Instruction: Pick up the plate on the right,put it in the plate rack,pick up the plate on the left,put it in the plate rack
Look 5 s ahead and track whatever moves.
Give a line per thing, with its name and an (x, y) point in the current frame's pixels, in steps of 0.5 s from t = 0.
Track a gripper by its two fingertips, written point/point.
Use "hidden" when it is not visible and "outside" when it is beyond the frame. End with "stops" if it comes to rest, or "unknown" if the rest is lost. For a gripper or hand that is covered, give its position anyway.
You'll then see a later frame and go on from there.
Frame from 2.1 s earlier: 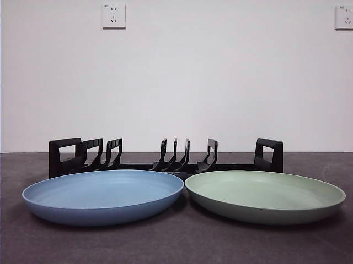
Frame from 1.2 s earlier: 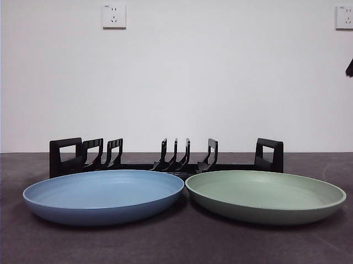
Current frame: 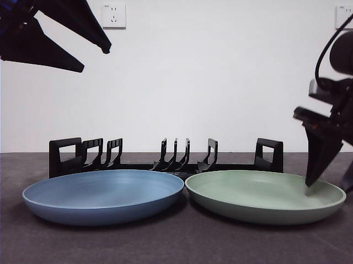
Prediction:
green plate: (265, 197) (264, 196) (266, 178) (253, 166) (220, 141) (211, 129) (201, 133) (196, 100) (179, 56) (133, 57) (111, 59)
left gripper: (108, 50)/(82, 69) (112, 55)/(88, 71) (134, 66)/(117, 75) (161, 93)/(156, 106) (176, 107)/(180, 144) (181, 120)/(185, 162) (189, 137)/(188, 150) (206, 91)/(203, 101) (195, 29)/(193, 36) (144, 18)/(143, 24) (118, 19)/(117, 24)
right gripper: (308, 185)/(342, 192) (316, 191)/(328, 192) (321, 168)/(333, 169) (311, 157)/(324, 158) (281, 133)/(293, 137) (273, 120)/(286, 126) (265, 106)/(282, 117) (261, 44)/(284, 67) outside outside outside

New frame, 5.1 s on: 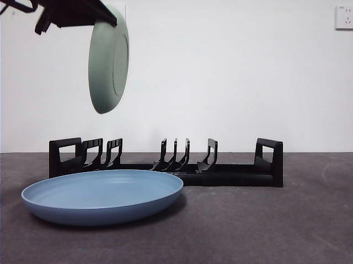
green plate: (109, 59) (110, 98) (105, 117) (103, 123) stops
blue plate: (103, 197) (103, 197) (103, 197) (103, 197) (103, 197) (103, 197) (103, 197) (104, 197) (105, 196) (139, 120) (182, 90)
left gripper: (115, 20)/(115, 25) (119, 60)/(119, 66) (117, 80)/(116, 86) (116, 83)/(108, 92) (117, 76)/(95, 92) outside outside outside outside (152, 5)/(140, 12) (181, 98)/(180, 124)
right gripper: outside outside outside outside (297, 7)/(317, 21) (227, 52)/(260, 82) (180, 143)/(203, 159) (174, 173)/(192, 181) (182, 197)/(189, 198) (215, 130)/(222, 134) (255, 93)/(265, 99)

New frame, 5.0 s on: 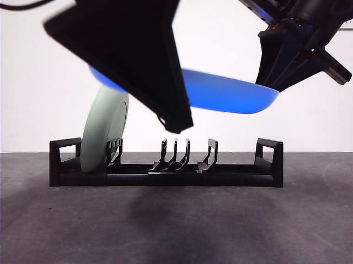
blue plate: (184, 89) (200, 82) (221, 67) (218, 34) (203, 54) (211, 66) (208, 90) (205, 113) (206, 116) (206, 120) (208, 126)
left gripper: (182, 102)/(182, 129) (215, 78)/(211, 95) (255, 49)/(250, 59) outside (215, 5)/(214, 10) (221, 24)/(221, 29) (221, 50)/(220, 55) (221, 75)/(220, 81) (223, 82)/(222, 87) (224, 89)/(223, 94) (225, 96)/(218, 103)

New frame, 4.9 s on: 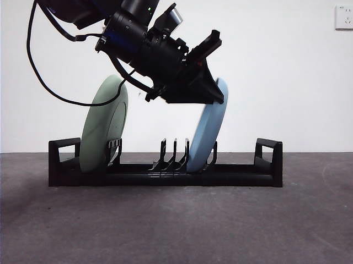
left gripper: (223, 97)/(222, 102) (230, 89)/(206, 101) (225, 25)/(204, 39) outside outside outside outside outside outside outside outside

